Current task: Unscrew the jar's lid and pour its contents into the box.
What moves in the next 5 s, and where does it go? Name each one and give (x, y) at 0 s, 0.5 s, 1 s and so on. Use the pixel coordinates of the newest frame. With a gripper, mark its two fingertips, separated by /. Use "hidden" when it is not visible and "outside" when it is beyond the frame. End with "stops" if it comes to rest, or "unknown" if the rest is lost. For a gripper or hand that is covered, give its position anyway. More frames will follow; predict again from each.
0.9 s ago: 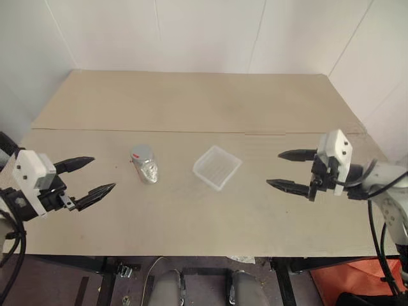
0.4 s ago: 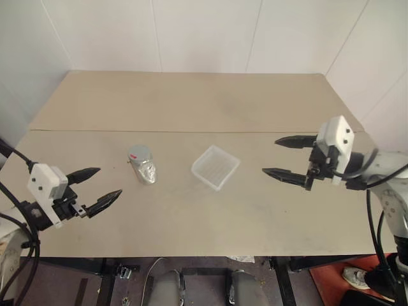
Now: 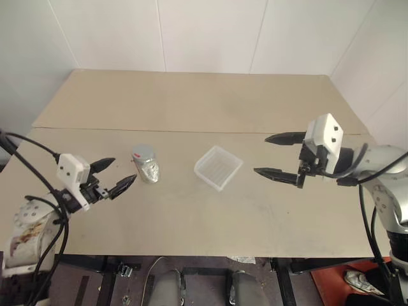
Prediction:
foil-wrapped jar: (145, 166) (145, 166) (158, 151) (170, 145) (178, 151) (181, 162) (177, 161) (181, 150) (169, 149) (170, 148) (174, 147)
grey lid with red mark: (142, 153) (142, 153) (153, 136) (166, 128) (174, 133) (177, 142) (173, 142) (177, 130) (165, 130) (166, 128) (170, 127)
left gripper: (115, 159)/(137, 175) (142, 149)/(159, 166) (161, 136)/(173, 149) (179, 132)/(186, 148) (190, 138)/(193, 157) (195, 151)/(196, 172) (192, 149)/(194, 170) (194, 137)/(195, 155) (183, 135)/(186, 152) (184, 134)/(188, 151) (188, 133)/(190, 151)
right gripper: (265, 140)/(253, 169) (259, 142)/(249, 173) (218, 126)/(204, 159) (181, 115)/(168, 147) (165, 119)/(159, 147) (159, 131)/(169, 159) (165, 115)/(177, 150) (165, 108)/(156, 140) (193, 104)/(180, 132) (184, 106)/(174, 138) (163, 104)/(151, 135)

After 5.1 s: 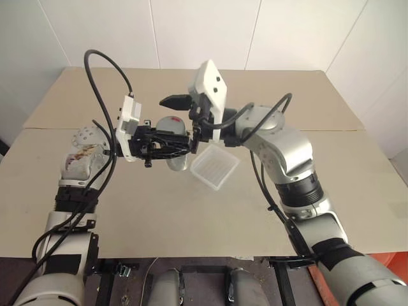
foil-wrapped jar: (175, 147) (169, 146) (167, 146) (168, 147) (169, 147) (169, 146) (174, 126) (200, 104) (219, 124) (171, 130) (163, 151)
grey lid with red mark: (171, 127) (165, 126) (162, 126) (164, 125) (165, 119) (212, 108) (268, 170) (275, 173) stops
left gripper: (188, 133)/(191, 151) (183, 132)/(186, 149) (181, 132)/(184, 149) (182, 133)/(185, 151) (183, 134)/(186, 151) (182, 134)/(186, 151) (180, 115)/(192, 125) (210, 103)/(217, 98) (231, 124)/(236, 130) (166, 118)/(183, 128) (158, 139)/(178, 147)
right gripper: (159, 103)/(146, 134) (172, 107)/(160, 138) (178, 109)/(167, 141) (167, 112)/(157, 144) (162, 107)/(154, 131) (207, 96)/(197, 110) (261, 159)/(251, 168) (257, 141)/(246, 161) (249, 128)/(237, 150) (247, 136)/(235, 159) (246, 131)/(233, 156)

